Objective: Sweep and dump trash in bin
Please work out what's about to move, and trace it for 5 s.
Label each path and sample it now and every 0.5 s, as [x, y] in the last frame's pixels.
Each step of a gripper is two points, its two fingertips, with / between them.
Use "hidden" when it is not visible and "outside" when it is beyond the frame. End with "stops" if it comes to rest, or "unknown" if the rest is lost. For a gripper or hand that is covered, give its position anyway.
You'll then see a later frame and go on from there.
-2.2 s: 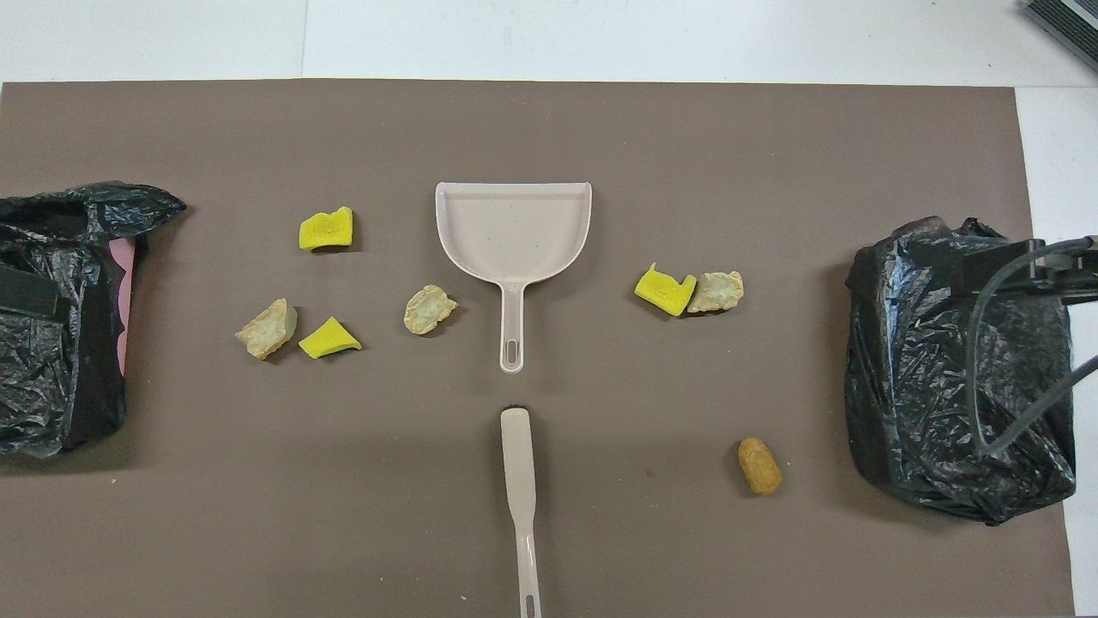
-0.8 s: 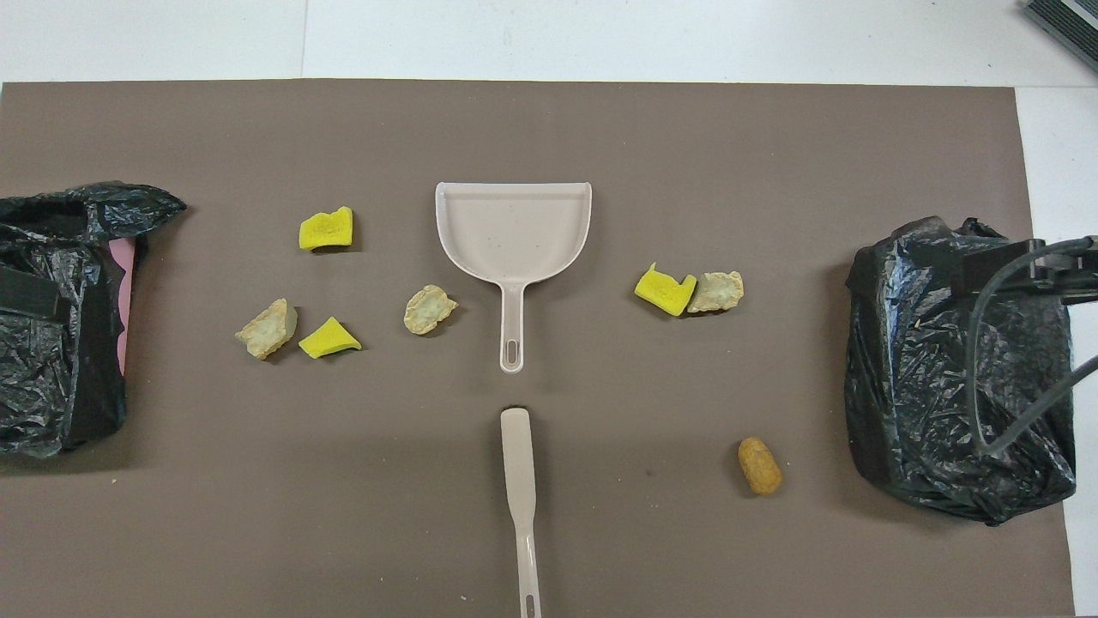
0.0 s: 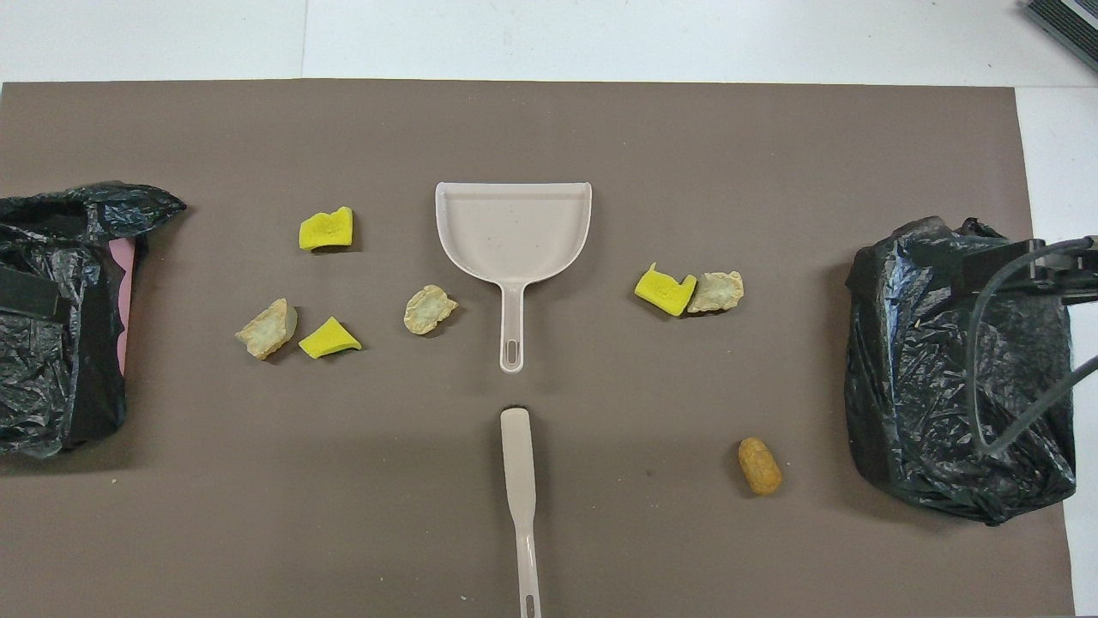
beige hand brush: [522, 505] [522, 505] [522, 505] [522, 505] [522, 505] [522, 505] [523, 506] [506, 505] [431, 465] [310, 397] [212, 379]
robot's left gripper: [55, 310]/outside [69, 313]/outside [313, 378]/[220, 370] [470, 455]/[387, 449] [539, 523]/[467, 519] [560, 553]/[493, 548] [553, 553]/[493, 550] [527, 545]/[509, 545] [451, 513]/[431, 515] [332, 423]/[311, 428] [224, 408]/[204, 415]
robot's right gripper: [1063, 290]/[959, 285] [1063, 290]/[959, 285] [1063, 290]/[959, 285] [1063, 290]/[959, 285] [1063, 290]/[959, 285] [1062, 297]/[958, 292] [1038, 322]/[938, 318] [971, 316]/[872, 322] [889, 298]/[797, 309] [719, 304]/[642, 313] [581, 322]/[513, 327]

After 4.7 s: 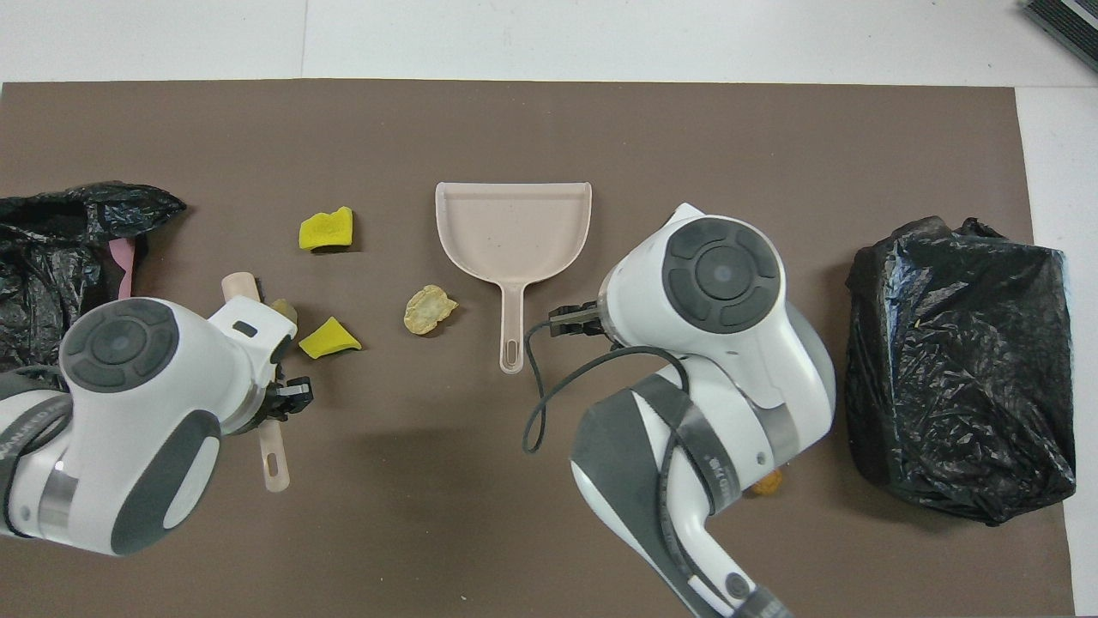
beige dustpan: [513, 244] [513, 244] [513, 244] [517, 235] [547, 228] [570, 228] [543, 251] [531, 259] [529, 258] [538, 264] [549, 267]
beige hand brush: [256, 374] [194, 381] [261, 379] [311, 365] [332, 329] [301, 274] [265, 265] [277, 278] [281, 293] [300, 307] [305, 314]
yellow sponge piece: [326, 228] [326, 228] [326, 228] [326, 228] [326, 228] [326, 228] [326, 228] [337, 230] [344, 234] [377, 244] [390, 249]
yellow and green sponge wedge: [329, 338] [330, 338] [333, 340] [365, 345] [381, 337] [384, 345] stops
pale bread chunk: [266, 328] [268, 328] [292, 326] [350, 315] [381, 299] stops
robot's left gripper: [284, 411]/[263, 416] [215, 413]/[196, 421] [278, 412]/[260, 417] [337, 398]/[320, 402] [360, 375]/[342, 379] [318, 309]/[300, 310] [244, 302]/[226, 301] [281, 320]/[264, 317] [278, 331]/[261, 327] [288, 346]/[272, 339] [300, 350]/[284, 343]
robot's right gripper: [649, 313]/[576, 323] [541, 337]/[476, 342] [524, 340]/[485, 343] [519, 334]/[496, 336] [597, 293]/[574, 299] [640, 283]/[622, 299] [641, 281]/[634, 301] [635, 270]/[625, 310] [620, 271]/[615, 291] [626, 260]/[625, 281] [645, 249]/[646, 269]

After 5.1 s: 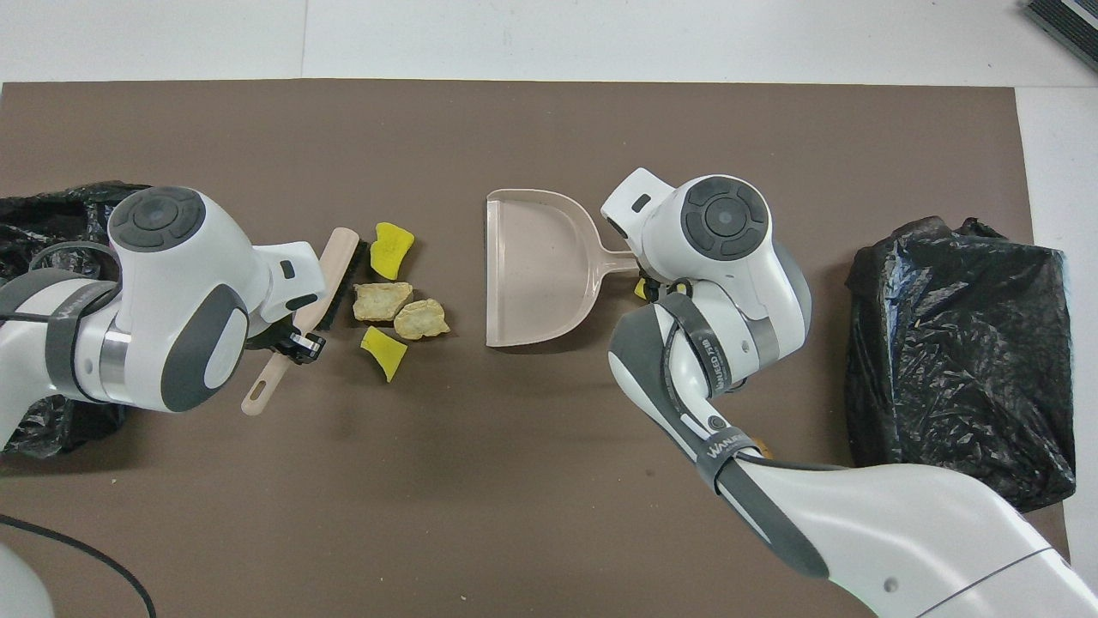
beige dustpan: [551, 268] [549, 268] [549, 268] [549, 268] [549, 268] [549, 268] [549, 268] [549, 268] [549, 268] [550, 267] [581, 259]
beige hand brush: [305, 314] [318, 352] [363, 355] [450, 338] [492, 303] [432, 280] [383, 283] [458, 318] [462, 316] [416, 317] [428, 379]
yellow sponge piece: [391, 249] [391, 249] [393, 247] [424, 239] [432, 237] [432, 237] [432, 237] [497, 235] [516, 239] [518, 237] [547, 227]
yellow and green sponge wedge: [384, 352] [384, 352] [403, 350] [479, 329] [526, 323] [498, 311] [499, 312] [501, 311] [520, 312] [521, 312] [548, 305]
pale bread chunk: [381, 300] [381, 300] [406, 298] [486, 276] [536, 268] [542, 268] [542, 268] [544, 268] [561, 271] [562, 271] [592, 263]
bread chunk with orange crust: [420, 319] [420, 319] [438, 327] [505, 317] [546, 306] [546, 309] [546, 309] [547, 309] [556, 312] [557, 312] [586, 305]
robot's left gripper: [299, 353]/[282, 347] [320, 391]/[302, 389] [380, 390]/[363, 393] [467, 373]/[451, 375] [518, 340]/[501, 343] [439, 312]/[422, 316] [398, 317]/[381, 321] [471, 355]/[454, 355] [471, 352]/[454, 352] [412, 337]/[395, 339] [449, 423]/[431, 425]

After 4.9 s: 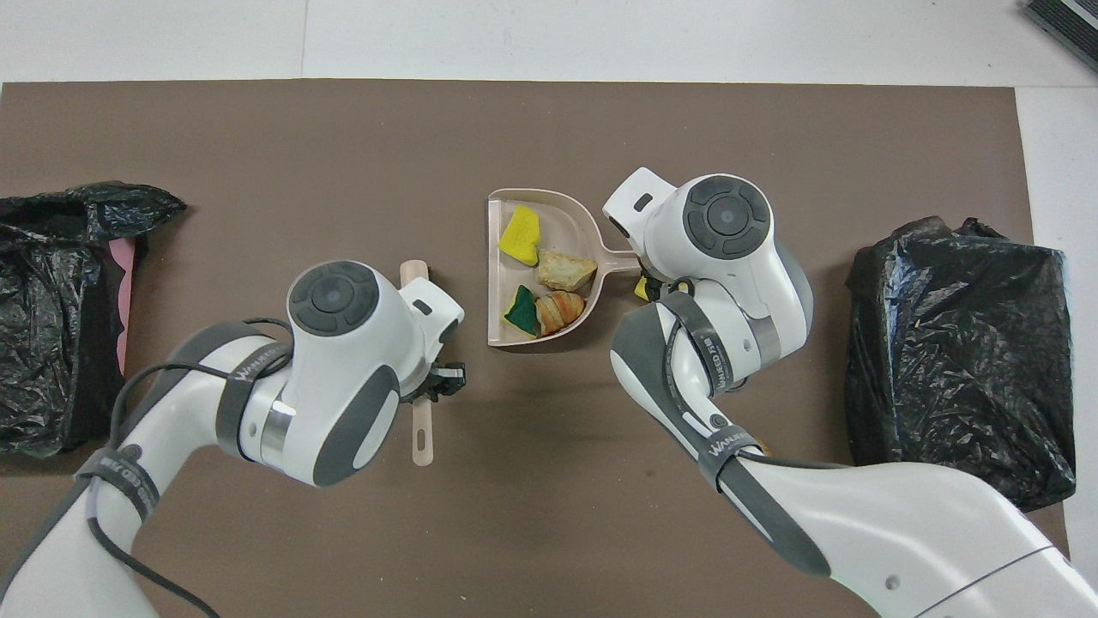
beige dustpan: [552, 266] [649, 241] [774, 241] [958, 309] [1048, 373] [1053, 391] [1061, 379] [1081, 361] [1000, 313] [854, 212] [706, 164]
beige hand brush: [419, 355] [451, 436] [475, 492] stops
yellow sponge piece: [520, 235] [613, 207] [731, 203] [902, 264] [994, 328] [988, 346] [953, 341] [931, 332] hidden [935, 330] [935, 330]
yellow and green sponge wedge: [523, 311] [609, 289] [727, 295] [912, 366] [1015, 426] [1006, 439] [958, 435] [921, 433] stops
pale bread chunk: [564, 270] [659, 247] [780, 248] [958, 311] [1049, 372] [1045, 388] [989, 385] [939, 380] hidden [938, 376] [938, 376]
bread chunk with orange crust: [559, 311] [649, 290] [770, 295] [957, 362] [1059, 422] [1056, 438] [997, 430] [947, 422] [947, 422] hidden hidden
robot's left gripper: [431, 390]/[413, 391] [472, 488]/[454, 491] [490, 522]/[473, 526] [489, 482]/[437, 491] [437, 386]/[373, 399] [354, 294]/[286, 304] [256, 285]/[183, 287] [190, 294]/[113, 293] [144, 304]/[57, 300] [133, 302]/[43, 298] [128, 308]/[36, 305]
robot's right gripper: [646, 248]/[647, 269] [697, 229]/[696, 251] [905, 214]/[904, 239] outside outside outside outside outside outside [994, 243]/[979, 272] [790, 231]/[768, 250]

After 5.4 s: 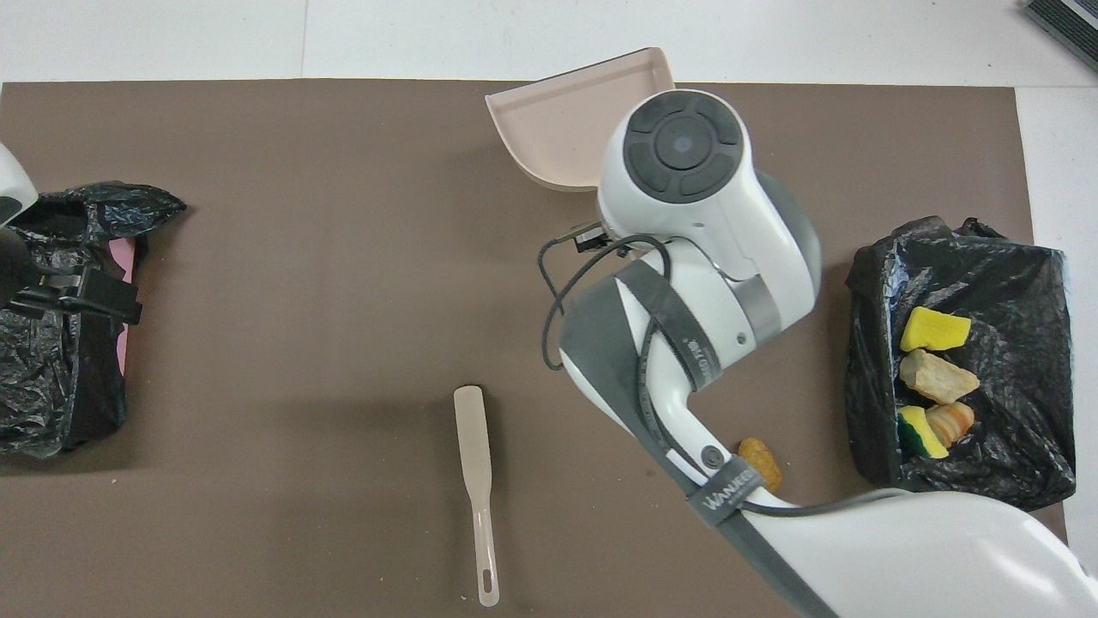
beige dustpan: [590, 130] [501, 148] [463, 190] [460, 196] [460, 196] [460, 196] [460, 196] [460, 196] [460, 196] [461, 194] [415, 177]
beige hand brush: [479, 489] [479, 489] [479, 489] [479, 489] [479, 489] [479, 489] [479, 489] [479, 489] [474, 495] [504, 498] [627, 520]
robot's left gripper: [128, 312]/[37, 308] [132, 315]/[41, 310] [137, 323]/[46, 318] [145, 330]/[56, 325] [183, 294]/[100, 292] [309, 274]/[234, 275] [415, 271]/[347, 275] [480, 273]/[414, 280] [512, 275]/[450, 283] [489, 273]/[466, 276] [445, 252]/[424, 256]
robot's right gripper: [641, 226]/[618, 234] [520, 245]/[498, 247] [486, 274]/[464, 276] [525, 289]/[466, 295] [528, 419]/[451, 438] [522, 525]/[455, 552] [515, 548]/[460, 571] [510, 562]/[468, 580] [499, 576]/[480, 581] [521, 591]/[500, 594] outside

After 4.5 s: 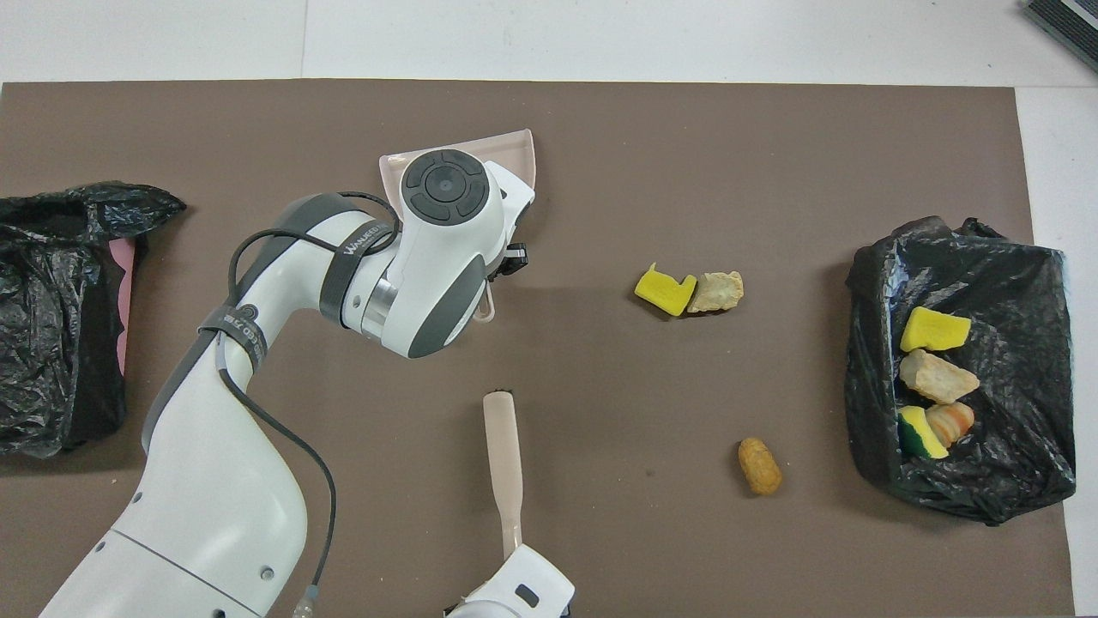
beige dustpan: [461, 194] [410, 175] [360, 169] [356, 173] [390, 182] [410, 243] [439, 304] [463, 351] [467, 349] stops
beige hand brush: [508, 498] [639, 522] [744, 542] [774, 529] [751, 482] [710, 375] [644, 378] [575, 397] [550, 403] [621, 325] [622, 314]
notched yellow sponge piece: [664, 290] [664, 290] [664, 290] [664, 290] [664, 290] [664, 290] [598, 298] [531, 304] [494, 295] [494, 288] [491, 286]
pale bread chunk: [715, 292] [715, 292] [715, 292] [715, 292] [715, 292] [712, 286] [643, 291] [579, 300] [560, 316] stops
brown oval nugget: [758, 465] [758, 465] [758, 465] [754, 462] [727, 442] [662, 397] [607, 388] [552, 386] [515, 392] [524, 384] [526, 381]
robot's left gripper: [487, 272]/[466, 275] [438, 250]/[417, 253] [360, 241]/[337, 243] [315, 245]/[294, 241] [314, 248]/[298, 233] [308, 269]/[302, 248] [354, 339]/[354, 317] [366, 370]/[365, 348] [376, 373]/[372, 352] stops
robot's right gripper: [529, 594]/[508, 596] outside outside [757, 615]/[737, 604] [737, 562]/[718, 553] [687, 450]/[670, 441] [638, 434]/[621, 426] [558, 483]/[541, 479] [529, 517]/[509, 514] [646, 415]/[626, 416] [636, 396]/[618, 401]

